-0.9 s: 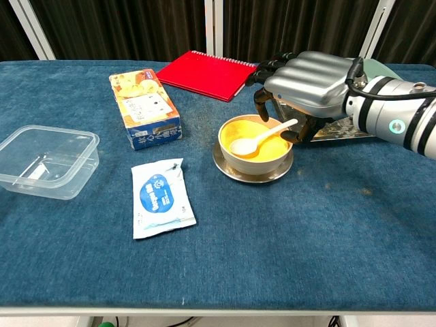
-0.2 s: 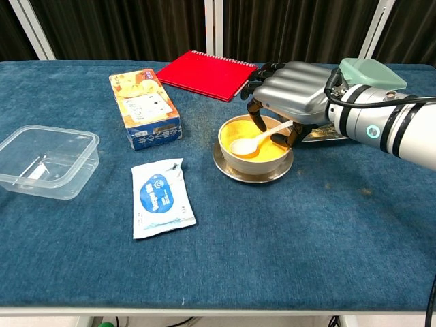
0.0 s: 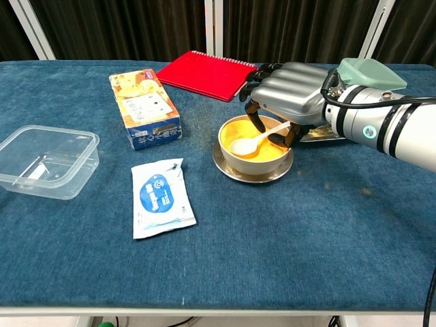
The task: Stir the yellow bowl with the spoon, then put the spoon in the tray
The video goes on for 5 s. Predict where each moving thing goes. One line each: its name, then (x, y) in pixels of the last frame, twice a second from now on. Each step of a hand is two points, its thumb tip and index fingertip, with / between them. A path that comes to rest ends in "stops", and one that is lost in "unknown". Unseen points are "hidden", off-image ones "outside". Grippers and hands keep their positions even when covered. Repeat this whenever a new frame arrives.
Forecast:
white plastic spoon: (259, 138) (257, 139) (265, 116) (268, 108) (260, 119) (258, 121) (268, 109) (268, 99) (257, 113) (258, 116) (264, 103)
five-fingered robot hand: (269, 137)/(263, 131) (266, 138)/(262, 132) (277, 110)/(270, 106) (276, 102)/(269, 99) (268, 112)/(261, 109) (268, 116)/(261, 111) (277, 104)/(271, 99) (276, 94)/(269, 91) (263, 108)/(256, 105) (267, 112)/(260, 108) (275, 100)/(268, 94)

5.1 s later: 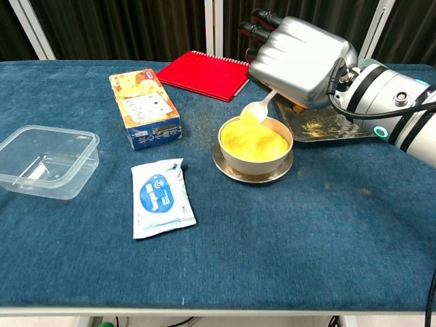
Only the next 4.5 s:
white plastic spoon: (266, 100) (257, 90) (253, 81) (247, 87) (247, 90) (255, 80) (284, 79) (324, 92) (326, 121) (327, 121)
five-fingered robot hand: (277, 97)/(269, 91) (264, 88)/(256, 86) (258, 81)/(250, 79) (252, 88)/(243, 85) (253, 91)/(244, 87) (262, 79)/(254, 75) (295, 76)/(288, 70) (335, 91)/(329, 82) (337, 112)/(328, 99) outside

